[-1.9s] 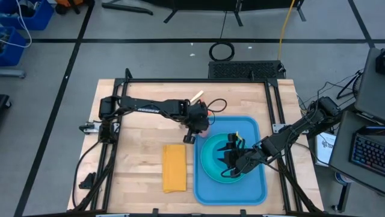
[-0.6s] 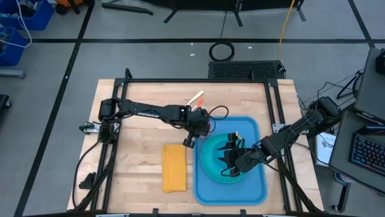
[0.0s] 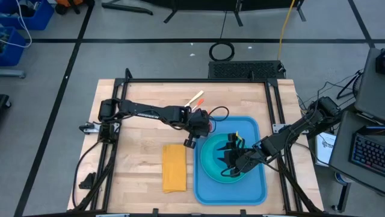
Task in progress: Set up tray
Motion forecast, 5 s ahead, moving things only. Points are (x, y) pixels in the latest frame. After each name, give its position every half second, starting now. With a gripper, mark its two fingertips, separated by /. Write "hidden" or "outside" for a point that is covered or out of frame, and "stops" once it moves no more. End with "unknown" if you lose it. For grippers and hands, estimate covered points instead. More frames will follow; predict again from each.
robot's left gripper: (203, 132)/(203, 134) (203, 132)/(203, 133) (203, 127)/(202, 133) (202, 125)/(201, 132) (193, 128)/(192, 136) (178, 146)/(178, 154) (174, 172)/(173, 181) (171, 188)/(170, 196) (172, 185)/(171, 193) (173, 186)/(173, 193) (173, 189)/(173, 189)

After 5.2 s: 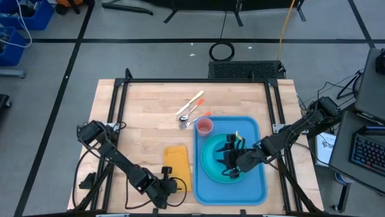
yellow folded napkin: (177, 169) (178, 167) (179, 165) (180, 164) (180, 164) (181, 165) (182, 166) (183, 168) (185, 169) (190, 178) (194, 182)
robot's left gripper: (173, 189)/(173, 189) (174, 184)/(174, 184) (177, 182)/(177, 182) (177, 179)/(177, 179) (180, 180)/(180, 180) (181, 180)/(181, 180) (181, 180)/(181, 180) (181, 180)/(181, 181) stops
robot's right gripper: (215, 160)/(215, 152) (211, 174)/(209, 167) (204, 182)/(202, 175) (198, 183)/(195, 176) (196, 183)/(193, 173) (194, 186)/(190, 176) (192, 183)/(190, 176) (191, 182)/(191, 182) (196, 185)/(195, 185) (203, 188)/(203, 188) (211, 193)/(211, 193)

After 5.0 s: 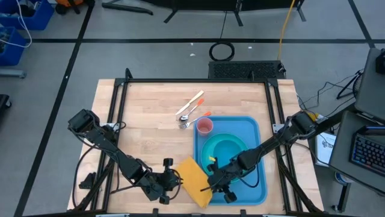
yellow folded napkin: (194, 182) (198, 184) (202, 187) (206, 188) (213, 190) (218, 192) (224, 192) (232, 190) (238, 189) (242, 187) (245, 187)
robot's right gripper: (211, 193)/(211, 193) (215, 196)/(215, 196) (220, 197)/(220, 197) (225, 196)/(225, 196) (231, 197)/(231, 197) (237, 198)/(237, 198) (243, 199)/(243, 199) (250, 193)/(250, 193) (254, 190)/(255, 189) (255, 189)/(260, 182) (246, 182)/(251, 174)

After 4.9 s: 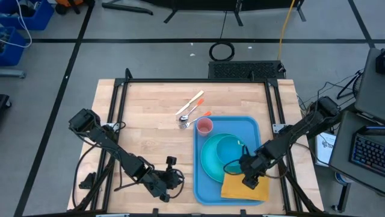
yellow folded napkin: (245, 187) (245, 187) (245, 187) (245, 187) (245, 187) (246, 186) (247, 186) (247, 186) (248, 185) (251, 183) (251, 183)
robot's left gripper: (186, 178)/(185, 181) (193, 174)/(193, 177) (197, 171)/(198, 175) (205, 182)/(207, 191) (208, 185)/(213, 193) (214, 183)/(219, 188) (212, 189)/(218, 192) (215, 186)/(222, 190) (216, 184)/(223, 189) (220, 188)/(227, 194) (221, 186)/(225, 198)
robot's right gripper: (250, 186)/(255, 178) (234, 162)/(237, 152) (227, 153)/(229, 141) (224, 147)/(227, 135) (224, 150)/(226, 137) (224, 151)/(226, 139) (223, 151)/(225, 140) (223, 152)/(225, 141) (223, 154)/(224, 142) (223, 154)/(224, 142) (226, 159)/(226, 146)

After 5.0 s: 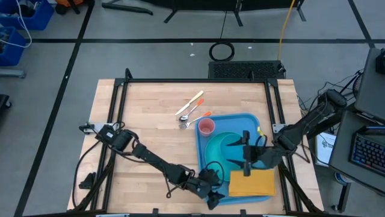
yellow folded napkin: (251, 183) (251, 183) (251, 183) (251, 183) (251, 183) (250, 183) (250, 183) (250, 183) (250, 183) (248, 184) (246, 189)
blue tray: (233, 159) (233, 159) (233, 159) (233, 159) (233, 159) (232, 159) (232, 159) (232, 159) (232, 159) (231, 161) (228, 164)
robot's left gripper: (221, 186)/(225, 198) (222, 176)/(220, 189) (225, 172)/(222, 183) (232, 177)/(228, 185) (229, 178)/(225, 183) (229, 177)/(225, 181) (230, 180)/(226, 183) (234, 185)/(228, 186) (232, 191)/(232, 191) (230, 194)/(230, 194) (227, 198)/(227, 198)

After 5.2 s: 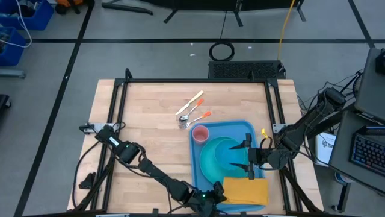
robot's left gripper: (226, 200)/(226, 200) (225, 202)/(225, 202) (222, 203)/(222, 203) (223, 199)/(223, 201) (222, 195)/(222, 203) (204, 182)/(205, 184) (190, 174)/(190, 174) (194, 180)/(194, 180) (197, 180)/(197, 180) stops
robot's right gripper: (229, 163)/(229, 149) (231, 163)/(230, 152) (232, 165)/(231, 156) (233, 169)/(232, 160) (236, 173)/(234, 164) (239, 182)/(239, 182) (240, 193)/(240, 193) (241, 193)/(241, 193) (237, 190)/(237, 190) (234, 201)/(234, 201) (232, 196)/(232, 196)

